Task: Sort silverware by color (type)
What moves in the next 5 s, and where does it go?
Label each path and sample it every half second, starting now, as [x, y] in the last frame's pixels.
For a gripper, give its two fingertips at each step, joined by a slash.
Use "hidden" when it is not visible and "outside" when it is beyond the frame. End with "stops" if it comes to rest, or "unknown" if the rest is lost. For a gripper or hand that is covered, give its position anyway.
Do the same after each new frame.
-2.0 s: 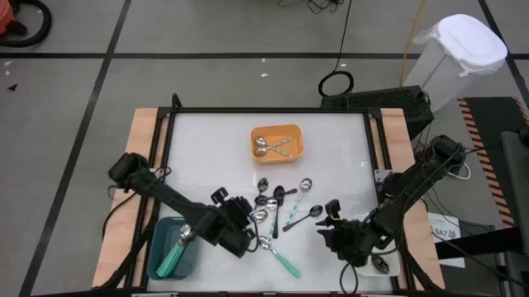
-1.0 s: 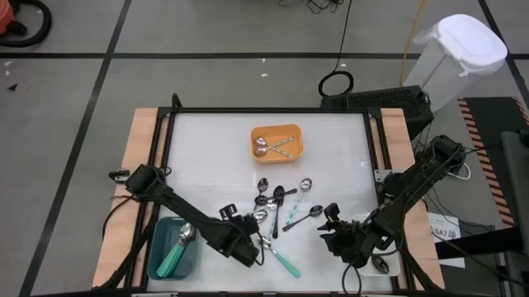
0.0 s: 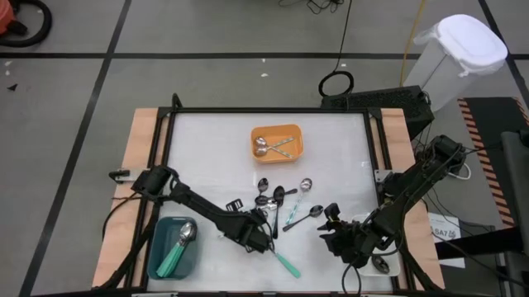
silver spoon with teal patterned handle: [245, 224] [245, 224] [246, 228] [254, 233] [272, 240] [286, 238] [298, 219] [304, 209] [305, 206] [305, 205] [306, 191]
robot's left gripper: [245, 220]/[246, 223] [249, 224]/[250, 226] [249, 224]/[249, 224] [254, 230]/[254, 230] [269, 238]/[269, 238] [299, 245]/[299, 245] [315, 216]/[315, 216] [316, 209]/[316, 209] [316, 205]/[316, 205] [315, 206]/[316, 206] [304, 191]/[305, 195]
robot's right gripper: [319, 235]/[317, 229] [319, 235]/[317, 229] [319, 235]/[317, 229] [319, 235]/[317, 229] [320, 239]/[318, 233] [324, 242]/[321, 235] [321, 229]/[320, 222] [313, 216]/[313, 203] [309, 210]/[310, 196] [308, 207]/[308, 204] [307, 195]/[307, 192]

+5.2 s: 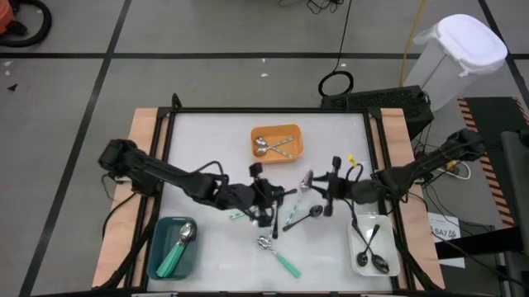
silver spoon with teal patterned handle: [307, 182] [295, 149] [280, 138] [275, 140] [272, 143] [272, 142] [274, 143] [279, 148] stops
robot's left gripper: [287, 189]/[287, 193] [262, 188]/[263, 191] [261, 187]/[261, 191] [259, 189]/[260, 192] [259, 189]/[260, 192] [259, 189]/[260, 192] [259, 189]/[260, 192] [259, 189]/[260, 192] [259, 189]/[259, 192] [259, 193]/[260, 197] [262, 194]/[263, 198]
robot's right gripper: [304, 182]/[305, 179] [299, 149]/[300, 146] [289, 141]/[290, 139] [286, 142]/[286, 140] [287, 146]/[287, 143] [288, 143]/[289, 140] [293, 144]/[294, 141] [297, 145]/[298, 141] [296, 151]/[297, 147] [311, 185]/[312, 180] [316, 202]/[316, 198]

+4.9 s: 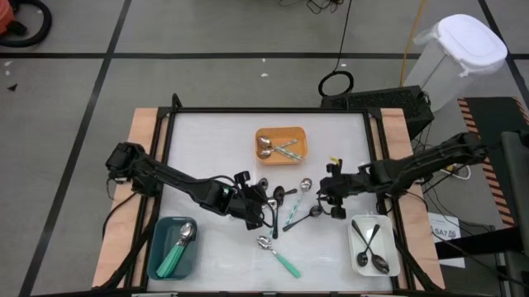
small black spoon: [304, 218] [304, 218] [304, 218] [304, 218] [304, 218] [304, 217] [304, 217] [304, 218] [305, 219] [312, 220] [323, 219]
robot's right gripper: [317, 200]/[316, 195] [319, 213]/[318, 208] [318, 212]/[317, 207] [311, 218]/[310, 212] [306, 219]/[304, 210] [306, 216]/[305, 212] [309, 215]/[309, 215] [309, 218]/[308, 214] [309, 217]/[309, 217] [315, 217]/[315, 217] [329, 215]/[329, 215]

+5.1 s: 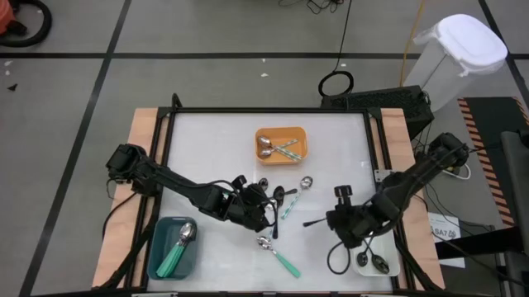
small black spoon: [326, 219] [329, 219] [329, 219] [328, 219] [328, 218] [327, 218] [327, 219] [327, 218] [326, 219] [325, 228] [322, 233]
white tray: [374, 245] [374, 245] [374, 245] [374, 243] [374, 241] stops
robot's left gripper: [264, 194]/[269, 202] [270, 194]/[274, 203] [270, 194]/[274, 203] [271, 194]/[275, 203] [272, 195]/[276, 203] [272, 194]/[275, 203] [272, 194]/[275, 203] [272, 194]/[275, 203] [272, 195]/[275, 204] [279, 209]/[281, 219] [295, 231]/[294, 242]
robot's right gripper: [332, 216]/[332, 216] [337, 216]/[337, 216] [338, 220]/[338, 217] [335, 221]/[335, 212] [334, 220]/[334, 212] [332, 219]/[331, 213] [333, 218]/[333, 215] [334, 217]/[334, 216] [329, 214]/[329, 214] [325, 227]/[325, 227] [322, 231]/[322, 230]

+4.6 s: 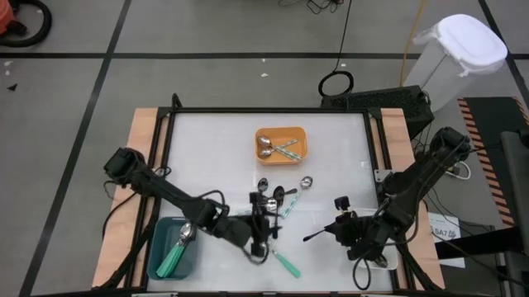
small black spoon: [324, 230] [322, 234] [319, 238] [316, 242] [314, 244] stops
robot's left gripper: [282, 214]/[282, 225] [297, 230]/[296, 241] [305, 238]/[302, 253] [308, 245]/[305, 261] [310, 253]/[307, 264] [309, 254]/[307, 262] [310, 249]/[306, 261] [309, 254]/[307, 260] stops
robot's right gripper: [324, 229]/[324, 228] [322, 231]/[322, 231] [319, 236]/[319, 235] [316, 241]/[316, 240] [314, 241]/[314, 240] [314, 242]/[314, 241] [315, 244]/[315, 243] stops

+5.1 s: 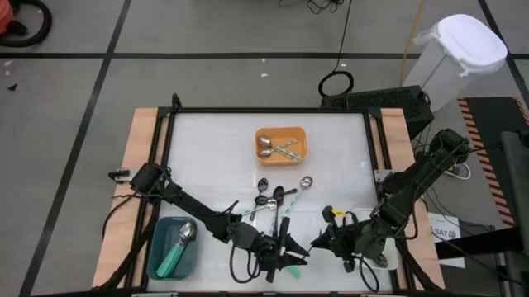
small black spoon: [312, 247] [312, 248] [309, 237] [306, 227] [304, 216] [304, 210] [303, 209] [303, 208] [302, 206] stops
robot's left gripper: [310, 256]/[307, 263] [310, 256]/[309, 258] [312, 247]/[312, 248] [312, 225]/[312, 225] [310, 211]/[310, 211] [308, 205]/[308, 205] [307, 204]/[307, 204] [307, 202]/[307, 202] [306, 198]/[306, 198] stops
robot's right gripper: [311, 245]/[311, 244] [311, 245]/[311, 244] [311, 243]/[309, 236] [308, 225]/[308, 218] [308, 212]/[309, 204] [308, 207]/[310, 199] [308, 209]/[310, 201] [308, 205]/[310, 200] [303, 200]/[306, 192] [303, 197]/[304, 194] [303, 196]/[303, 196]

